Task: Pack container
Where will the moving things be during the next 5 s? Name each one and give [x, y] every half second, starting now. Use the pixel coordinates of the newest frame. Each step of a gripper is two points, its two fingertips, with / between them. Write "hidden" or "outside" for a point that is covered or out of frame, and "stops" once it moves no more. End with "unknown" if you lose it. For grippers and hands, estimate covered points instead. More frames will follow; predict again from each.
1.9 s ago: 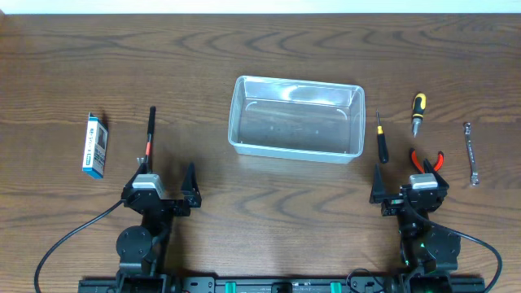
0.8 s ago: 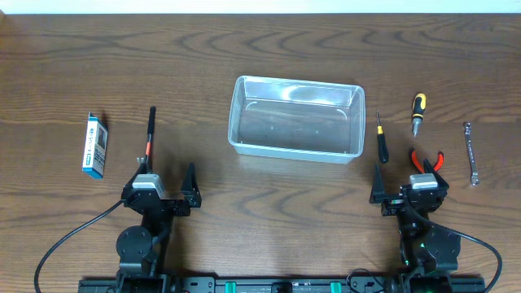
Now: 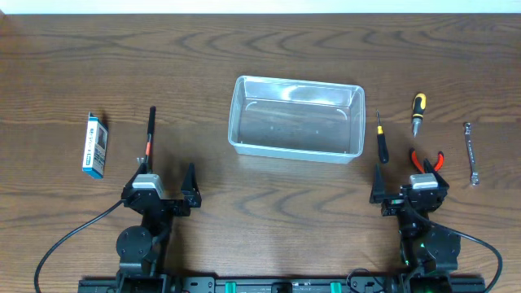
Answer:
clear plastic container: [296, 119] [296, 119] [296, 119] [296, 119] [296, 119] [291, 120] [287, 120] stops
robot's left gripper: [150, 165]/[191, 165] [137, 170]/[181, 166] [130, 164]/[176, 155] [124, 169]/[171, 159] stops
robot's right gripper: [376, 165]/[422, 160] [387, 154]/[435, 152] [398, 119]/[442, 119] [401, 93]/[401, 93] [381, 105]/[381, 105] [362, 103]/[362, 103] [349, 102]/[349, 102] [364, 103]/[370, 103] [432, 88]/[476, 101] [422, 104]/[462, 112] [407, 113]/[444, 119]

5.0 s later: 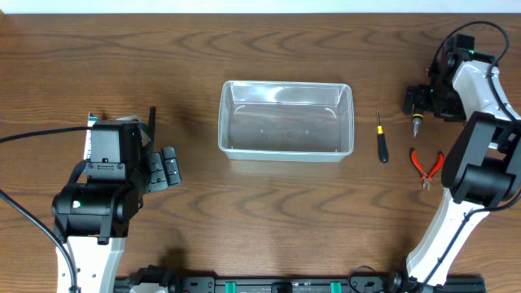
stubby yellow and black screwdriver: [418, 112] [418, 112] [418, 112] [397, 85] [377, 58] [348, 49] [287, 116] [282, 135] [282, 139] [282, 142] [282, 144]
robot's right gripper: [407, 113]/[444, 119] [403, 117]/[434, 122] [410, 120]/[425, 123] [414, 121]/[421, 123] [417, 111]/[425, 112] [323, 77]/[327, 69] [294, 125]/[295, 119] [293, 136]/[295, 124] [301, 96]/[323, 62] [389, 99]/[431, 92] [372, 138]/[409, 135]

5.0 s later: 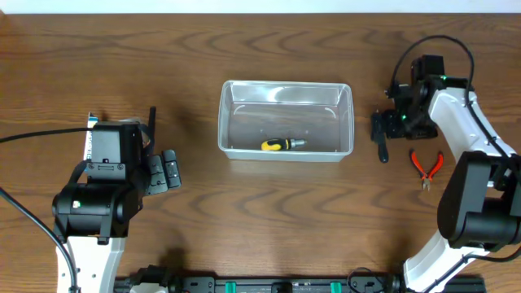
thin black-handled screwdriver: [381, 141] [381, 141] [381, 141] [381, 141] [381, 141] [379, 137] [383, 111] [308, 101] [297, 125] [297, 134] [298, 135]
robot's right gripper: [372, 138]/[409, 135] [362, 147]/[398, 143] [362, 147]/[396, 143] [364, 146]/[393, 144] [373, 145]/[384, 144] [375, 144]/[381, 144] [379, 114]/[384, 113] [308, 110]/[310, 105] [300, 140]/[301, 136] [299, 130]/[312, 100] [413, 87]/[464, 87]

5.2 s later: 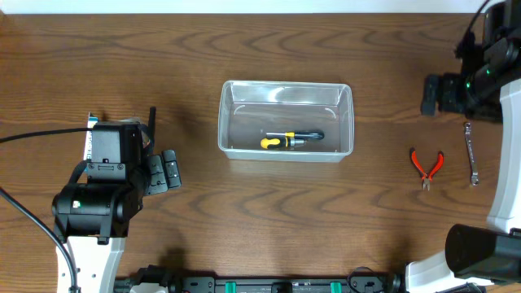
red-handled pliers: [427, 168] [427, 168] [427, 168] [427, 168] [427, 168] [427, 169] [430, 171] [425, 169] [367, 96] [309, 125] [307, 135]
robot's right gripper: [422, 111]/[473, 118] [428, 133]/[470, 155] [422, 153]/[453, 181] [426, 160]/[453, 188] [425, 160]/[452, 187] [435, 168]/[449, 181] [440, 173]/[442, 175] [435, 169]/[437, 171] [364, 82]/[366, 81] [300, 119]/[301, 117] [302, 132]/[315, 115]

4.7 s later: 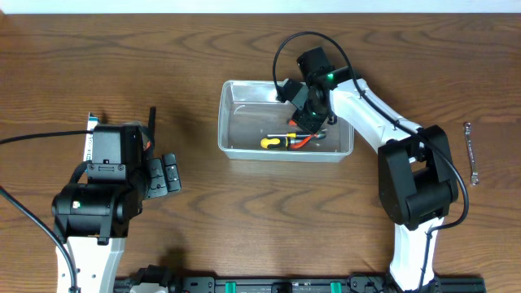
silver wrench: [471, 154] hidden hidden [471, 154] [471, 154] [471, 154] [471, 154] [470, 154] [469, 154] [470, 154] [434, 85]
robot's right gripper: [300, 126]/[307, 117] [322, 89]/[347, 66] [461, 111]/[514, 116] [484, 165]/outside [474, 157]/[518, 173] [457, 163]/[497, 174] [455, 162]/[489, 169] [460, 165]/[483, 169] [468, 166]/[474, 167] [467, 165]/[469, 166] [426, 90]/[429, 89]

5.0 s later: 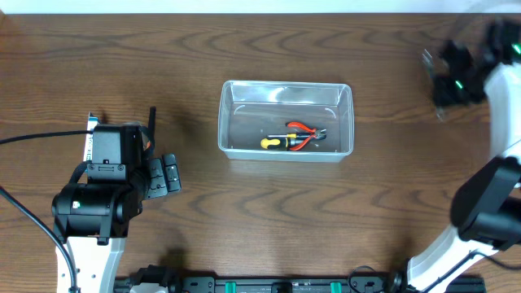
silver wrench: [434, 85] [368, 106] [302, 127] [289, 131] stops
robot's left gripper: [122, 176]/[169, 167] [122, 177]/[169, 168] [122, 178]/[169, 169] [119, 181]/[167, 174] [106, 141]/[152, 138] [129, 158]/[168, 160] [137, 169]/[174, 171] [141, 168]/[171, 170] [137, 170]/[161, 170] [143, 168]/[155, 168] [148, 168]/[150, 168]
robot's right gripper: [426, 90]/[429, 89] [303, 107]/[303, 105] [299, 132]/[300, 128] [298, 122]/[307, 94] [413, 43]/[464, 14] [421, 45]/[471, 22] [418, 49]/[467, 26] stops

